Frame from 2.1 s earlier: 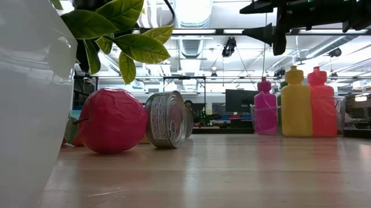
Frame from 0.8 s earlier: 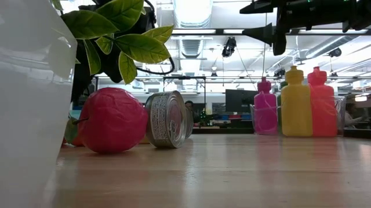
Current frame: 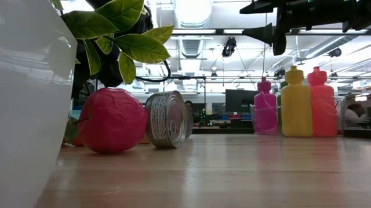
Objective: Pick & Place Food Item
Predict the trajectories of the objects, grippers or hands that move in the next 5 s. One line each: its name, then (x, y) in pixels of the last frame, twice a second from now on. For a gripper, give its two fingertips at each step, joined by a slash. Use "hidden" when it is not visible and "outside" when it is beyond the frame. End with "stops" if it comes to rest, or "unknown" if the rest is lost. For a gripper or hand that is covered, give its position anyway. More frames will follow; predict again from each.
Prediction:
orange toy produce with green leaves: (80, 134) (80, 134) (86, 121) (93, 109) (100, 91) (84, 94) (74, 108) (72, 116) (72, 115) (72, 116) (72, 123)
robot's left gripper: (52, 98)/(61, 90) (54, 98)/(58, 94) (57, 98)/(57, 97) (79, 80)/(80, 80) (91, 51)/(91, 51) (67, 61)/(67, 61) (63, 92)/(63, 92) (63, 100)/(63, 100) (61, 99)/(63, 99) (59, 100)/(66, 99) (66, 85)/(82, 79)

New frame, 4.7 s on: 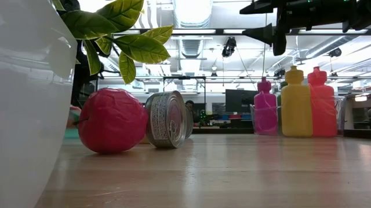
orange toy produce with green leaves: (71, 116) (72, 128) stops
robot's left gripper: (58, 99)/(70, 96) (71, 76)/(87, 69) (44, 62)/(65, 55) (12, 57)/(45, 60) outside/(33, 69) outside/(27, 87) outside/(28, 94) outside/(26, 96) outside/(17, 112) outside/(18, 112) outside/(16, 112)

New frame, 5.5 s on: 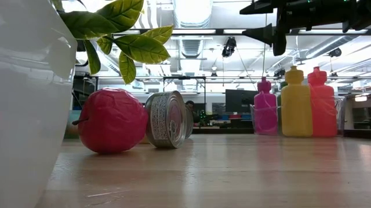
green toy fruit: hidden hidden (70, 77) (74, 90) (78, 103) hidden hidden hidden hidden hidden hidden
robot's left gripper: outside/(22, 108) outside/(38, 89) (46, 61)/(79, 60) (63, 71)/(90, 69) (68, 96)/(93, 94) (66, 100)/(95, 97) (79, 93)/(105, 86) (112, 56)/(127, 34) (104, 39)/(98, 12) (113, 22)/outside (105, 26)/outside

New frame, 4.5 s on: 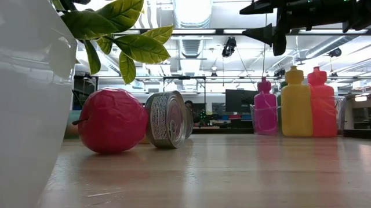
red apple: (113, 121) (113, 121) (113, 121) (113, 121) (113, 121) (110, 121) (107, 121) (107, 121) (108, 121) (108, 105) (118, 51)
robot's left gripper: (113, 22)/outside (105, 26)/outside (105, 24)/outside (107, 40)/outside (122, 39)/outside (129, 81)/(98, 48) (132, 106)/(101, 82) (131, 108)/(100, 85) (131, 106)/(104, 84) (131, 93)/(104, 69) (136, 41)/(118, 2)

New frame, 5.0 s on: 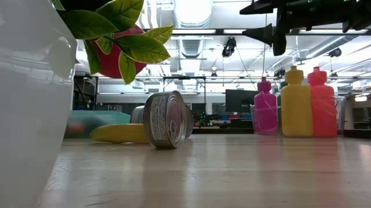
red apple: (118, 51) (120, 45) (114, 52) (102, 68) (93, 77) (91, 87) (98, 100) (100, 107) (103, 109) (107, 110) (101, 110)
robot's left gripper: (136, 41)/(118, 2) (125, 39)/(130, 9) (120, 43)/(135, 20) (96, 59)/(116, 41) (80, 71)/(104, 59) (73, 80)/(97, 74) (87, 96)/(107, 91) (89, 99)/(111, 94) (94, 93)/(116, 87) (100, 91)/(120, 80) (118, 63)/(132, 47)

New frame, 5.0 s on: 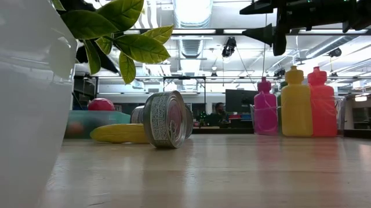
yellow corn cob: (128, 133) (128, 133) (128, 133) (128, 133) (128, 133) (122, 133) (121, 133) (126, 99) (106, 70) (68, 68) (60, 86)
robot's left gripper: (118, 63)/(132, 47) (122, 73)/(126, 54) (124, 104)/(126, 97) (129, 120)/(130, 116) (125, 131)/(127, 129) (127, 130)/(128, 130) (127, 130)/(129, 130) (136, 96)/(138, 92) (111, 66)/(115, 63) (76, 61)/(82, 59) (68, 83)/(75, 82)

